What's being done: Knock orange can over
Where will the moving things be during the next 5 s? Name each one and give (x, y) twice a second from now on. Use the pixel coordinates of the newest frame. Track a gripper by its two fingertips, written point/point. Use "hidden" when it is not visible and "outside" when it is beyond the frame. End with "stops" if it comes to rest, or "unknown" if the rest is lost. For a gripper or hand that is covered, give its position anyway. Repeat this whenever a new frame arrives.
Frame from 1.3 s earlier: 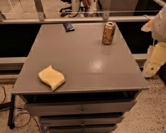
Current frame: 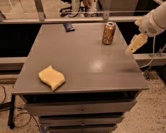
orange can: (108, 33) (108, 33) (108, 33) (107, 34) (106, 35) (102, 32) (102, 36) (105, 43) (106, 49) (104, 51) (103, 55)
robot gripper: (127, 53)/(135, 23) (117, 47)/(127, 25) (109, 43)/(118, 25) (102, 39)/(109, 26) (102, 36)/(105, 29) (98, 35)/(100, 26) (100, 40)/(99, 30) (105, 49)/(100, 39) (106, 55)/(100, 45) (105, 58)/(97, 48) (111, 64)/(92, 42)

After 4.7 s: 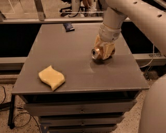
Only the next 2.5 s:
orange can: (103, 52) (104, 55) (104, 55) (103, 55) (104, 55) (104, 55)
robot gripper: (104, 59)/(96, 49) (113, 64)/(92, 42) (115, 65)/(92, 42) (118, 64)/(97, 40) (126, 60)/(110, 35) (133, 55)/(123, 29)

